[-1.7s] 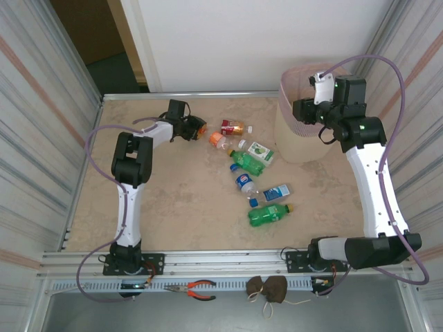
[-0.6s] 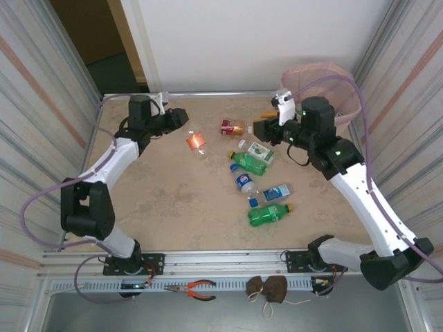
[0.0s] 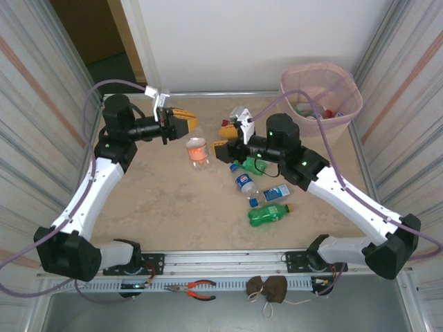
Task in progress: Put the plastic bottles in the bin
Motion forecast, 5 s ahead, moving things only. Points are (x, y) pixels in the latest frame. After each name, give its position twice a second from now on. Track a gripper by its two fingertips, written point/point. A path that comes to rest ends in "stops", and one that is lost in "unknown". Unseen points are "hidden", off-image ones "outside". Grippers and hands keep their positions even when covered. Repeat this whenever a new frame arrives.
clear bottle with orange label: (197, 146) (200, 149) (203, 151) (208, 151) (222, 138) (273, 98) (310, 77) (311, 82) (306, 89) (305, 92) (305, 93)
robot's left gripper: (195, 118)/(197, 122) (206, 131)/(206, 138) (206, 131)/(207, 137) (207, 131)/(208, 137) (204, 120)/(208, 134) (196, 115)/(204, 130) stops
robot's right gripper: (212, 143)/(220, 133) (195, 151)/(203, 137) (195, 152)/(202, 138) (196, 151)/(202, 139) (203, 142)/(211, 132) (270, 79)/(282, 77) (331, 56)/(339, 66) (316, 78)/(319, 90) (314, 78)/(315, 94) (320, 73)/(326, 92) (306, 67)/(317, 80)

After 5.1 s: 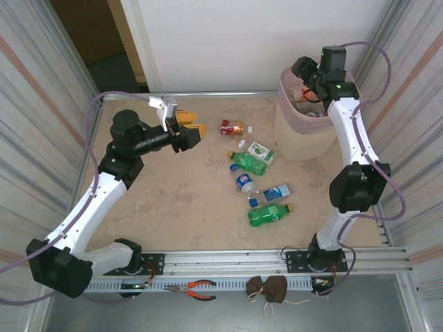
amber bottle with red label: (235, 128) (235, 128) (235, 128) (235, 128) (235, 128) (234, 126) (230, 121) (226, 115) (228, 118) stops
robot's left gripper: (197, 117)/(206, 127) (205, 118)/(215, 127) (215, 117)/(222, 138) (225, 116)/(227, 137) (230, 115)/(232, 135) (229, 124)/(230, 137) (224, 122)/(227, 134) (217, 114)/(223, 126) (221, 116)/(227, 129) (226, 122)/(232, 135) (225, 121)/(232, 134)
robot's right gripper: (300, 67)/(313, 78) (297, 72)/(314, 79) (323, 83)/(340, 92) (328, 89)/(345, 98) (325, 95)/(343, 103) (324, 97)/(340, 105) (317, 96)/(334, 103) (284, 94)/(298, 102) (254, 96)/(265, 104) (248, 103)/(255, 109) (248, 104)/(252, 109)

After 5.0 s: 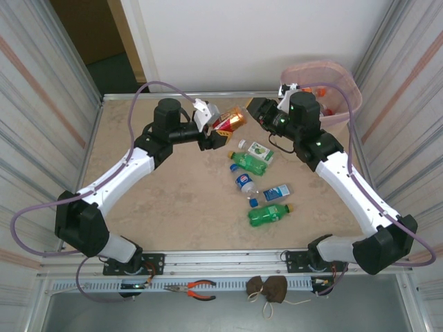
amber bottle with red label: (230, 121) (235, 123) (282, 97) (316, 81) (318, 88) (317, 94) (319, 102) stops
robot's left gripper: (225, 121)/(232, 134) (221, 122)/(230, 140) (215, 123)/(225, 142) (215, 125)/(225, 143) (216, 128)/(225, 146) (216, 130)/(226, 147) (217, 130)/(226, 147) (217, 130)/(226, 147) (216, 130)/(226, 145) (216, 141)/(227, 143) (211, 170)/(224, 163)
robot's right gripper: (248, 104)/(252, 108) (253, 103)/(258, 107) (301, 80)/(306, 84) (333, 61)/(341, 63) (317, 74)/(325, 71) (313, 76)/(319, 72) (313, 86)/(324, 78) (316, 82)/(336, 73) (320, 80)/(335, 81) (300, 103)/(314, 105) (304, 115)/(319, 117)

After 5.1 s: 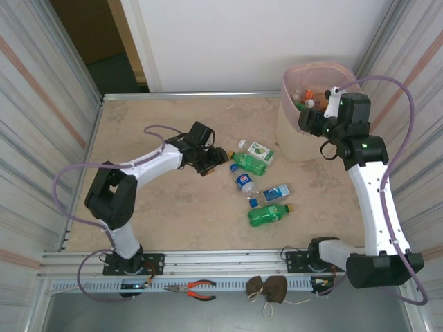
Pepsi bottle: (244, 181) (244, 181) (244, 182) (244, 183) (236, 170) (227, 153) (224, 151) (224, 155) (243, 140) (275, 114) (307, 89)
robot's left gripper: (214, 170)/(226, 162) (226, 172)/(236, 165) (229, 173)/(238, 167) (231, 174)/(237, 169) (220, 157)/(226, 153) (216, 127)/(221, 127) (224, 127)/(226, 133) (225, 131)/(226, 137) (224, 129)/(226, 137) (212, 118)/(218, 137) (212, 121)/(218, 139)
robot's right gripper: (305, 115)/(320, 118) (313, 116)/(329, 119) (311, 120)/(326, 123) (311, 120)/(326, 123) (305, 120)/(320, 122) (277, 124)/(289, 121) (235, 147)/(245, 132) (217, 151)/(226, 135) (217, 149)/(223, 137) (234, 126)/(244, 117) (309, 76)/(322, 78)

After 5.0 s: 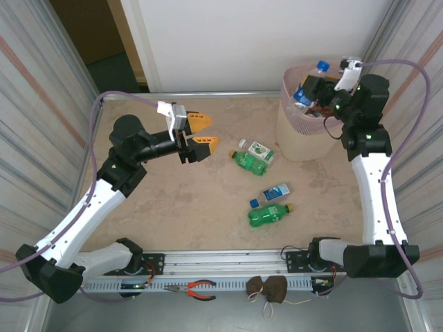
Pepsi bottle: (307, 89) (311, 94) (316, 98) (316, 101) (316, 107) (315, 107) hidden (316, 107) stops
robot's left gripper: (212, 121)/(218, 139) (211, 121)/(218, 139) (212, 121)/(219, 138) (212, 120)/(219, 137) (211, 120)/(218, 137) (210, 119)/(217, 135) (205, 120)/(214, 130) (197, 122)/(207, 130) (191, 122)/(200, 130) (186, 126)/(195, 132) (185, 127)/(193, 133)
robot's right gripper: (308, 76)/(321, 78) (337, 70)/(350, 73) (308, 92)/(320, 88) (305, 98)/(317, 91) (301, 94)/(318, 86) (305, 86)/(320, 84) (273, 118)/(287, 112) (262, 194)/(268, 178) (274, 226)/(273, 207) (273, 225)/(270, 204) (271, 227)/(268, 208)

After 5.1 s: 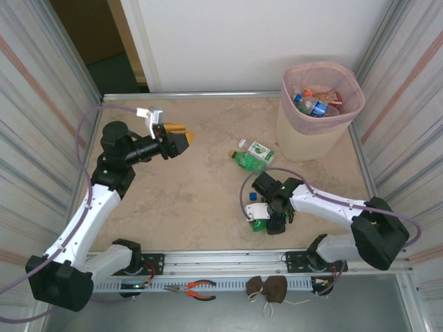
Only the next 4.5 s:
large green bottle with yellow cap: (271, 220) (273, 221) (267, 206) (265, 159) (285, 106) (316, 81) (328, 70) (320, 79) stops
robot's right gripper: (272, 229)/(268, 210) (272, 230)/(269, 215) (261, 218)/(261, 203) (253, 168)/(261, 157) (275, 101)/(289, 98) (324, 67)/(338, 71) (319, 75)/(334, 68) (312, 83)/(322, 71) (308, 87)/(321, 67) (305, 79)/(321, 58)

